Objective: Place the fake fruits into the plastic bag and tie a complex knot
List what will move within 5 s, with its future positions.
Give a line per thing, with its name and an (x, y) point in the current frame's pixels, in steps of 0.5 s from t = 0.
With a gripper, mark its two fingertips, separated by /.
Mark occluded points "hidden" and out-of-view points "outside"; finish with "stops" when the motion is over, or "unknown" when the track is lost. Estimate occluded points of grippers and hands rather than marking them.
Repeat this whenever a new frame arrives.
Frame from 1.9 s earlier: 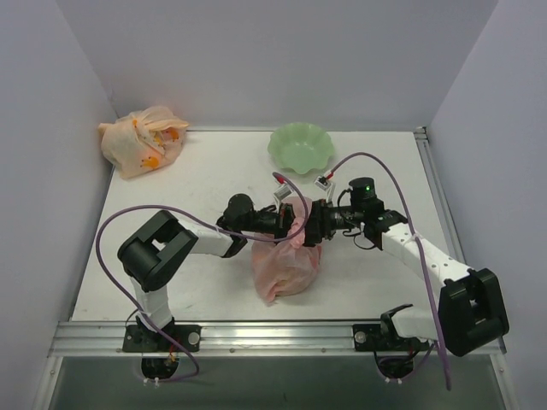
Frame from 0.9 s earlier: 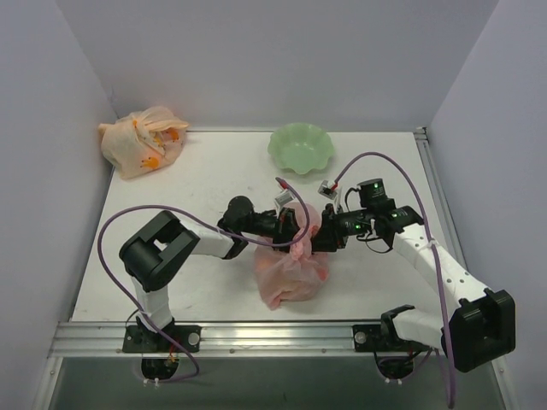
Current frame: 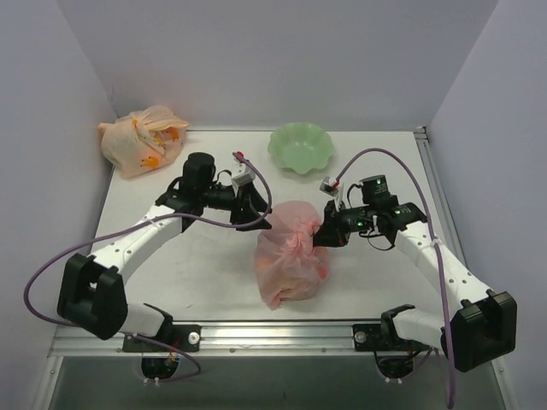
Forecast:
robot's left gripper: (272, 212)/(272, 227) (281, 239)/(279, 268) (296, 239)/(297, 247) (275, 235)/(275, 235) (272, 231)/(272, 231) (272, 231)/(272, 231) (274, 234)/(274, 234) (275, 235)/(275, 235) (275, 235)/(275, 235) (275, 235)/(275, 235) (266, 226)/(266, 226)
robot's right gripper: (310, 243)/(310, 242) (311, 243)/(312, 242) (313, 244)/(313, 242) (318, 244)/(319, 243) (326, 244)/(326, 242) (327, 247)/(329, 238) (332, 249)/(333, 243) (329, 255)/(329, 244) (327, 254)/(327, 242) (322, 249)/(322, 242) (329, 247)/(329, 245)

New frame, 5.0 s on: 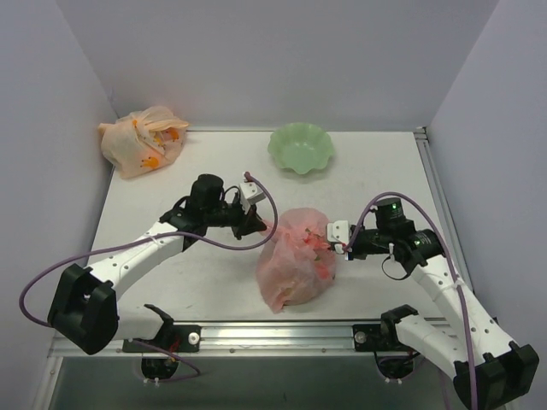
pink plastic bag of fake fruits: (296, 259) (292, 251) (289, 249) (289, 249) (289, 249) (289, 249) (286, 244) (276, 232) (277, 236) (272, 215) (272, 231)
robot's left gripper: (266, 226)/(266, 226) (251, 218)/(251, 218) (247, 218)/(249, 225) (250, 215)/(256, 243) (246, 213)/(250, 243) (262, 222)/(260, 240) (249, 217)/(249, 217) (236, 220)/(236, 220) (230, 224)/(230, 224) (230, 194)/(230, 194) (226, 222)/(226, 222)
robot's right gripper: (329, 247)/(329, 245) (343, 239)/(343, 237) (343, 250)/(343, 240) (331, 265)/(330, 232) (322, 252)/(321, 243) (324, 245)/(324, 243) (331, 230)/(331, 228) (339, 227)/(340, 225) (339, 229)/(340, 226) (339, 199)/(340, 197) (336, 225)/(336, 223)

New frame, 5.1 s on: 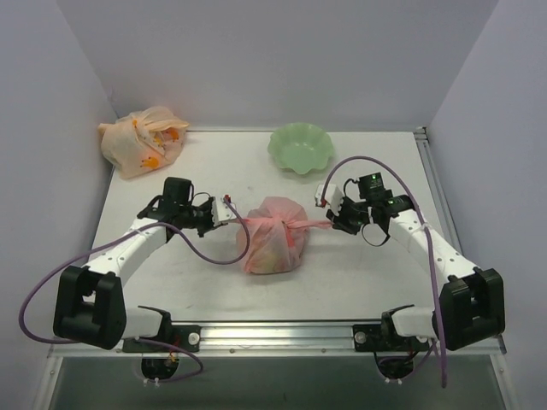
pink plastic bag of fake fruits: (273, 237) (273, 232) (263, 210) (262, 234) (268, 250) (275, 255) (246, 251) (184, 237) (152, 224) (148, 219) (144, 219)
robot's left gripper: (226, 222)/(226, 222) (223, 219)/(223, 219) (222, 195)/(222, 195) (240, 200)/(245, 223) (257, 209)/(262, 239) (286, 217)/(292, 245) (288, 226)/(288, 226) (198, 199)/(198, 199) (147, 184)/(147, 184) (131, 177)/(156, 187) (116, 178)/(146, 189)
robot's right gripper: (335, 226)/(336, 224) (336, 222)/(336, 220) (330, 205)/(331, 203) (304, 216)/(305, 214) (301, 220)/(302, 218) (300, 224)/(300, 222) (299, 231)/(308, 214) (316, 211)/(332, 190) (320, 215)/(338, 195) (328, 219)/(348, 202) (334, 216)/(356, 201)

